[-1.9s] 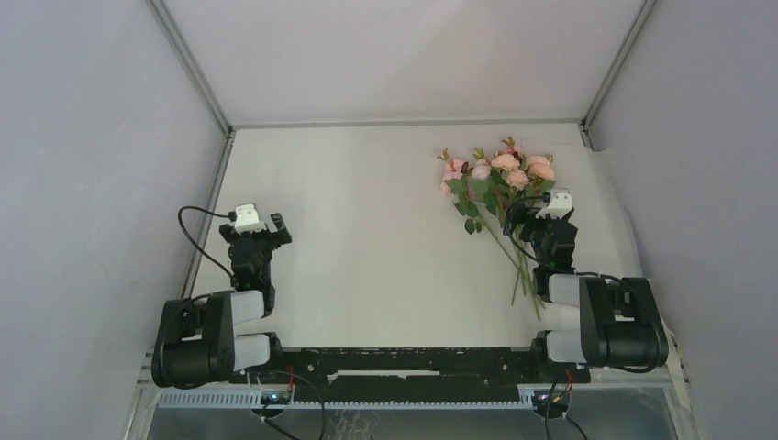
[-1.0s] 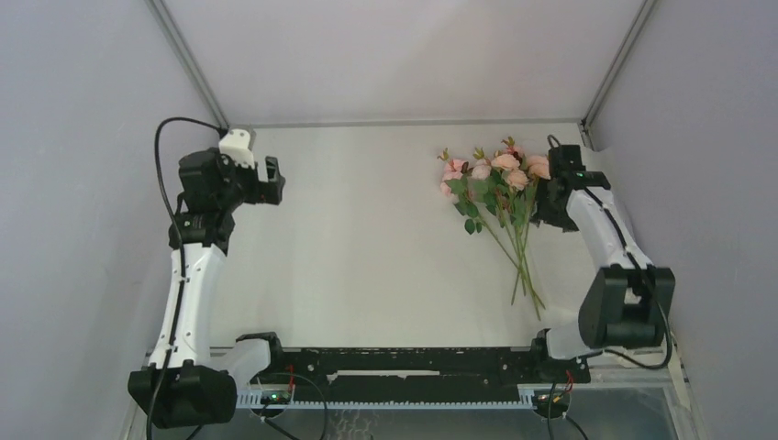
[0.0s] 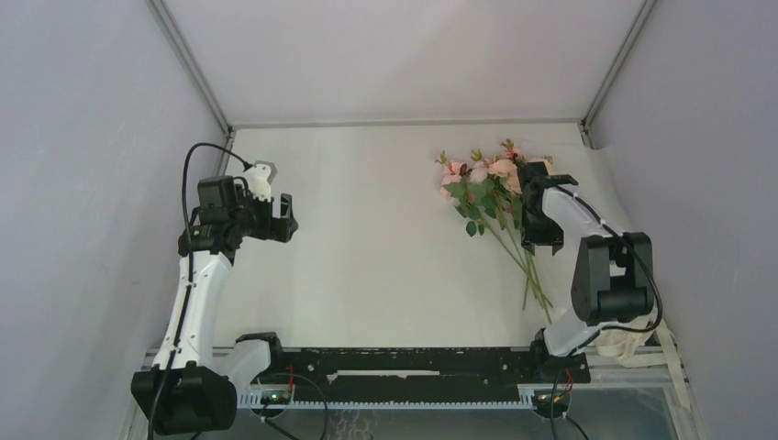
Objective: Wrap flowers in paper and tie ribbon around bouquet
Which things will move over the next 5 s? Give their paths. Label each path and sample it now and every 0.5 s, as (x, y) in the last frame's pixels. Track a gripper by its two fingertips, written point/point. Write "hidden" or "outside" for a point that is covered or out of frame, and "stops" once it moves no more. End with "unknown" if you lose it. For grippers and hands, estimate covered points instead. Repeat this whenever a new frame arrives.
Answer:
white wrapping paper: (586, 237) (586, 237) (586, 237) (606, 226) (619, 204) (539, 131) (345, 159) (293, 197) (318, 201) (312, 204) (305, 208)
peach rose stem with bud: (536, 213) (536, 213) (536, 210) (527, 205) (522, 204) (535, 213) stops
robot's left gripper: (266, 218)/(297, 225) (268, 221)/(298, 228) (269, 222)/(298, 229) (270, 223)/(299, 230) (270, 223)/(299, 230) (265, 215)/(295, 221) (258, 220)/(289, 225) (238, 232)/(269, 240) (224, 236)/(254, 245) (244, 229)/(270, 240) (251, 231)/(277, 241)
robot's right gripper: (536, 253)/(553, 253) (539, 270)/(552, 270) (553, 266)/(553, 266) (608, 188)/(608, 188) (590, 155)/(590, 155) (516, 112)/(516, 112) (360, 230)/(361, 230) (350, 249)/(371, 234) (384, 178)/(407, 174) (386, 203)/(406, 198) (400, 240)/(400, 240)

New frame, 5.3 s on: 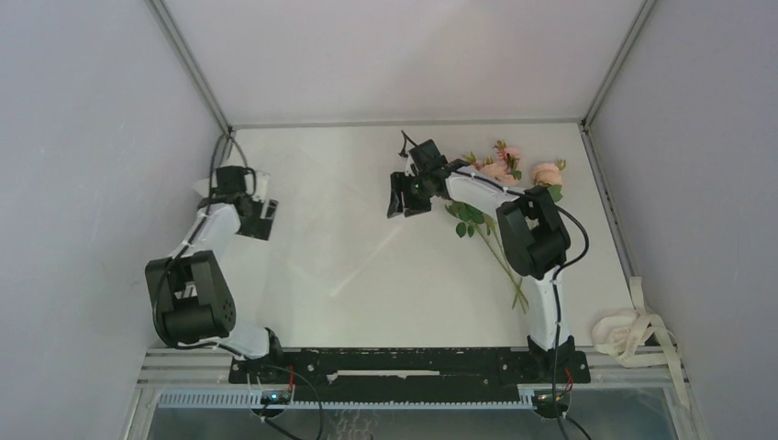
robot's left gripper: (233, 230)/(263, 236) (230, 219)/(261, 228) (280, 224)/(304, 243) (297, 242)/(318, 265) (314, 255)/(331, 279) (328, 265)/(337, 295) (330, 254)/(336, 273) (330, 253)/(330, 253) (328, 246)/(328, 246) (330, 247)/(330, 247) (312, 230)/(329, 254)
robot's right gripper: (390, 216)/(405, 215) (359, 224)/(377, 223) (365, 277)/(378, 277) (372, 256)/(388, 258) (348, 258)/(362, 262) (350, 251)/(362, 255) (363, 234)/(375, 239) (366, 230)/(379, 237) (343, 232)/(355, 243) (338, 232)/(338, 232) (334, 227)/(334, 227)

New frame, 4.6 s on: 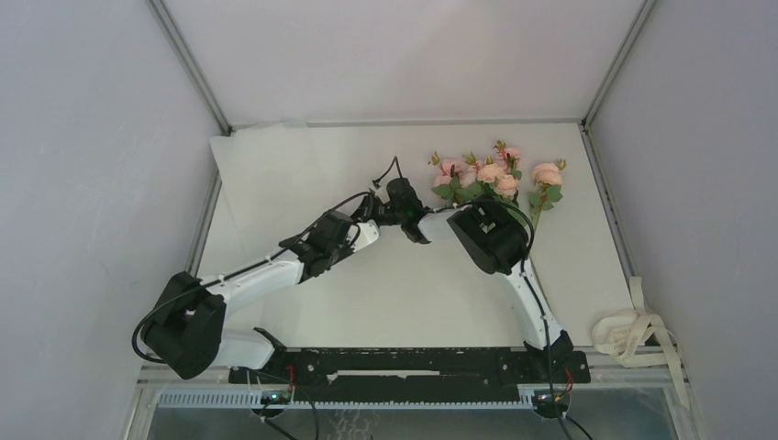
white wrapping paper: (292, 201) (292, 202) (298, 207) (304, 217) (310, 228) (295, 235) (290, 220) (318, 229) (348, 240) (372, 249) (357, 244)
robot's left gripper: (328, 244)/(330, 249) (309, 224)/(326, 245) (312, 226)/(312, 226) (356, 221)/(356, 221) (284, 215)/(284, 215) (274, 222)/(274, 222) (281, 196)/(281, 196) (324, 156)/(324, 156) (400, 205)/(400, 205) (314, 188)/(314, 188) (308, 213)/(308, 213)
robot's right gripper: (337, 230)/(337, 230) (334, 223)/(334, 223) (344, 212)/(349, 216) (454, 194)/(469, 202) (441, 221)/(459, 224) (395, 228)/(416, 233) (353, 243)/(373, 254) (387, 212)/(409, 213) (477, 189)/(505, 195) (494, 195)/(524, 202) (442, 225)/(470, 224)

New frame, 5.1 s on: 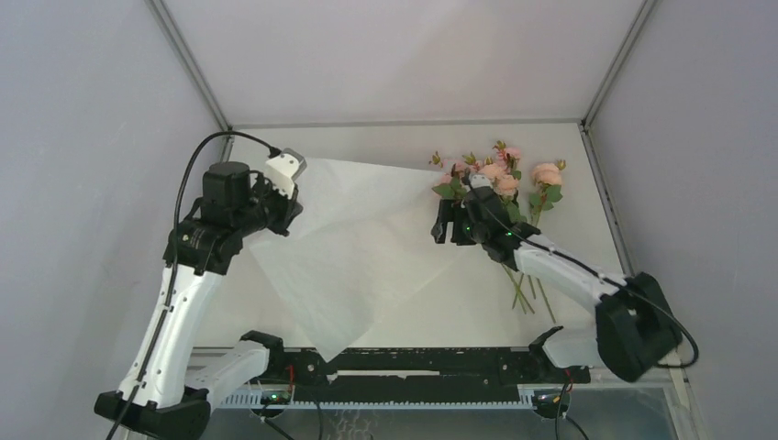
white wrapping paper: (353, 243) (342, 248) (339, 249) (340, 249) (345, 242) (351, 233) (357, 224) (360, 234) (362, 240) stops
peach rose stem with bud: (539, 215) (539, 215) (539, 215) (539, 215) (539, 215) (539, 215) (539, 215) (539, 215) (539, 215) (539, 215) (570, 190)
robot's left gripper: (302, 207)/(302, 207) (276, 213)/(276, 213) (270, 214)/(270, 214) (271, 210)/(271, 210) (273, 211)/(273, 211) (240, 200)/(240, 200) (243, 200)/(243, 200) (244, 228)/(264, 217) (222, 220)/(251, 213) (234, 230)/(262, 227) (235, 231)/(263, 228)
robot's right gripper: (433, 232)/(460, 231) (425, 239)/(448, 240) (446, 230)/(469, 239) (439, 218)/(453, 230) (447, 218)/(447, 218) (459, 195)/(459, 195) (490, 210)/(490, 210) (493, 220)/(506, 226) (538, 217)/(552, 226) (535, 227)/(545, 233) (556, 222)/(556, 222)

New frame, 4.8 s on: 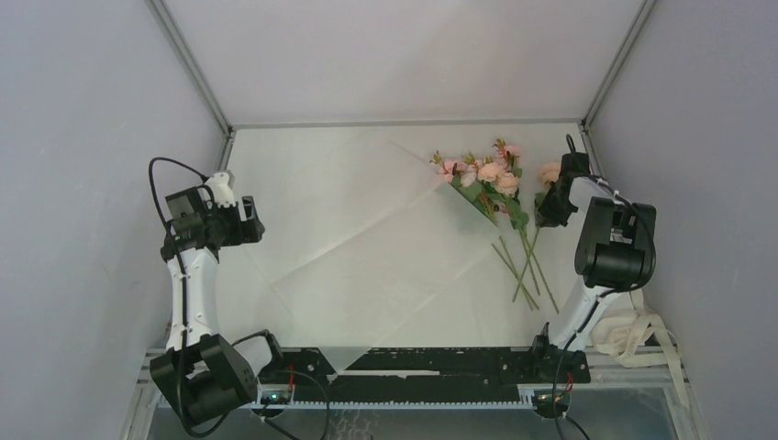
peach rose stem with bud: (540, 214) (636, 138) (514, 102) (426, 94) (394, 133) (363, 172) (343, 197) stops
pink rose stem with bud: (514, 201) (517, 198) (517, 198) (517, 198) (517, 198) (517, 198) (517, 198) (517, 198) (516, 198) (528, 166) (517, 123)
peach double rose stem: (513, 219) (518, 214) (517, 215) (517, 217) (516, 217) (516, 217) (515, 218) (515, 218) (515, 218) (534, 217) (565, 215)
leafy pink rose stem: (469, 212) (486, 199) (483, 204) (481, 207) (481, 207) (480, 207) (480, 207) (480, 207) (480, 207) (518, 203) (577, 198)
pale pink rose stem: (486, 214) (503, 199) (500, 203) (498, 206) (498, 206) (497, 206) (497, 207) (497, 207) (497, 207) (516, 205) (547, 203)
robot's right gripper: (542, 224)/(543, 225) (618, 165)/(618, 165) (615, 107)/(615, 107) (364, 150)/(364, 150) (347, 189)/(353, 189) (452, 162)/(467, 162) (519, 222)/(528, 224) (504, 236)/(514, 237) (501, 237)/(512, 237) (503, 234)/(503, 234) (508, 156)/(508, 156)

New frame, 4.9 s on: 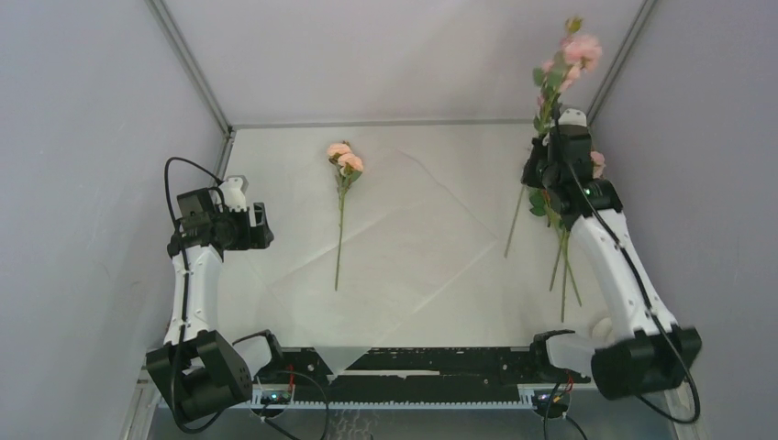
white wrapping paper: (362, 241) (362, 241) (362, 241) (362, 241) (361, 243) (388, 241) (416, 238) stops
peach rose stem with bud: (343, 197) (343, 197) (342, 197) (342, 197) (340, 197) (366, 193) (393, 190) stops
pink rose stem with bud: (547, 115) (385, 155) (373, 188) (373, 191) (371, 191) (395, 188) (421, 185) stops
robot's left gripper: (245, 237)/(272, 236) (245, 237)/(273, 237) (247, 239)/(274, 239) (237, 255)/(270, 256) (254, 252)/(285, 257) (258, 255)/(288, 260) (289, 251)/(314, 267) (291, 226)/(319, 239) (297, 228)/(323, 239) stops
robot's right gripper: (525, 168)/(525, 168) (367, 193)/(367, 193) (363, 198)/(389, 198) (480, 220)/(509, 226) (427, 210)/(452, 210) (421, 222)/(421, 222) (477, 200)/(490, 203) (568, 188)/(577, 191) (551, 210)/(558, 212) (550, 205)/(550, 205) (554, 177)/(558, 178)

